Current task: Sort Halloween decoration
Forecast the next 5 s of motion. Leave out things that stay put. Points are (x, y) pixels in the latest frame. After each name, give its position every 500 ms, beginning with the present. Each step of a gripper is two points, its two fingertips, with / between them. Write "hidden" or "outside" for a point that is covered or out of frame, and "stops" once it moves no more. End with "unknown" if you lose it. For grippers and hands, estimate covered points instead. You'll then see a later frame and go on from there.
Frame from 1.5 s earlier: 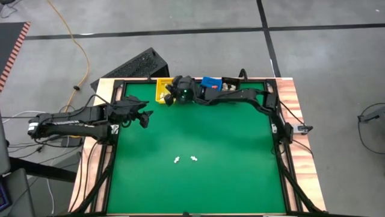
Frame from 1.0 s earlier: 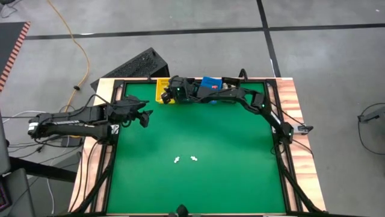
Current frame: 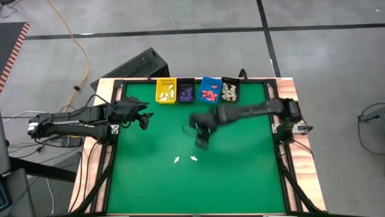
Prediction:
small white ghost figure: (194, 159) hidden hidden hidden (194, 159) (194, 159) hidden hidden hidden hidden (167, 92)
robot's right gripper: (198, 137)/(201, 130) (191, 154)/(193, 147) (189, 164)/(192, 158) (187, 161)/(190, 154) (193, 160)/(196, 153) (194, 160)/(195, 158) (179, 137)/(179, 136) (170, 93)/(171, 93) (163, 91)/(164, 89) (163, 89)/(169, 85) (177, 142)/(175, 135)

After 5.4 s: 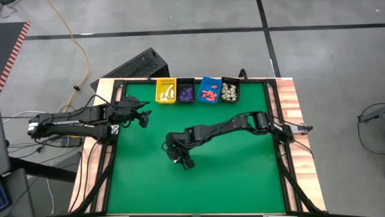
small white ghost figure: (176, 160) (176, 160) hidden hidden hidden hidden hidden hidden (168, 95) stops
robot's left gripper: (146, 105)/(152, 111) (145, 106)/(151, 112) (145, 106)/(151, 112) (145, 105)/(151, 111) (144, 105)/(151, 111) (144, 104)/(151, 110) (144, 104)/(151, 110) (144, 105)/(151, 110) (144, 105)/(150, 111) (148, 98)/(152, 104) (107, 69)/(109, 78)
robot's right gripper: (176, 163)/(173, 156) (177, 165)/(174, 158) (177, 162)/(176, 160) (171, 142)/(171, 141) (163, 103)/(163, 102) (168, 87)/(169, 86) (166, 85)/(169, 82) (163, 79)/(167, 75) (180, 70)/(184, 64) (223, 79)/(226, 72) (259, 82)/(262, 75)

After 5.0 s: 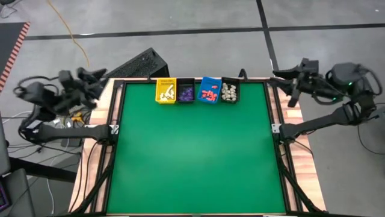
robot's left gripper: (107, 69)/(109, 78) (110, 78)/(114, 84) (128, 90)/(132, 96) (130, 97)/(133, 102) (139, 105)/(142, 112) (144, 113)/(146, 120) (144, 113)/(147, 119) (146, 117)/(146, 126) (146, 118)/(147, 126) (149, 121)/(150, 129) (149, 123)/(150, 131)
robot's right gripper: (259, 82)/(262, 75) (256, 92)/(258, 86) (256, 97)/(259, 91) (261, 101)/(262, 96) (254, 107)/(255, 102) (246, 117)/(247, 111) (244, 121)/(245, 115) (245, 133)/(245, 125) (240, 130)/(240, 124) (239, 126)/(239, 119) (239, 124)/(239, 117)

